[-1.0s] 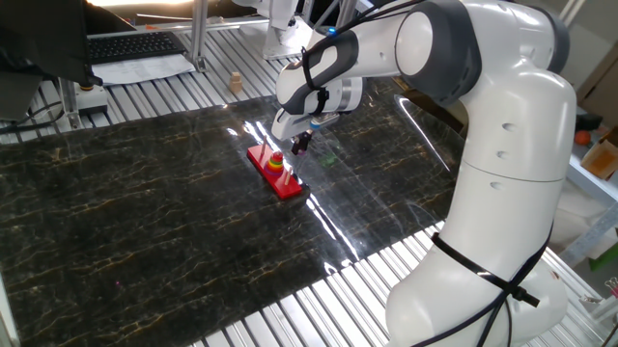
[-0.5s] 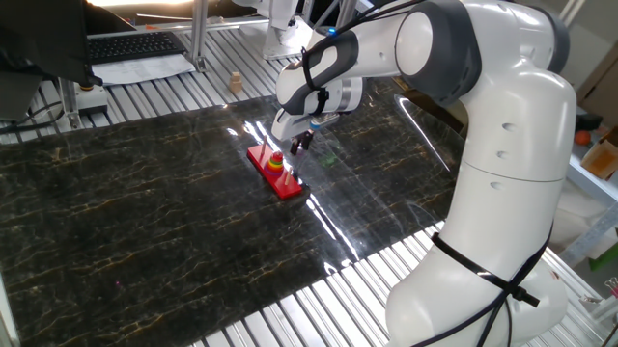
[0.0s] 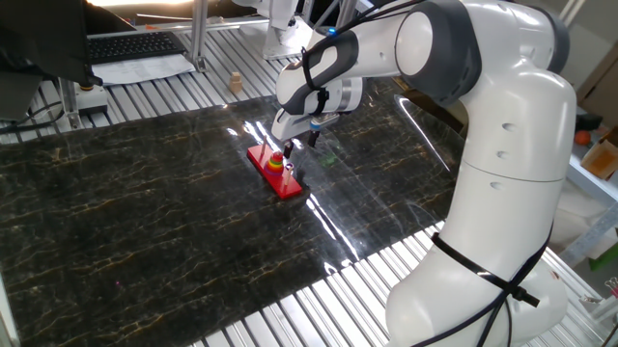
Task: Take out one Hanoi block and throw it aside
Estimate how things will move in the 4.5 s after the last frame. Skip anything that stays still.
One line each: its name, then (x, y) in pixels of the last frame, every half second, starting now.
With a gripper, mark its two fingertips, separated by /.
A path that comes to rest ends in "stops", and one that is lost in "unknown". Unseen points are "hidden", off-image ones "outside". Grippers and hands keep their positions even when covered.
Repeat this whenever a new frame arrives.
gripper: (301, 151)/(296, 153) (310, 147)/(287, 158) (312, 141)/(289, 152) (317, 130)/(294, 140) (325, 114)/(303, 123) (325, 114)/(303, 123) (325, 114)/(303, 123) (325, 114)/(304, 122) (324, 99)/(324, 99) (317, 87)/(317, 87)

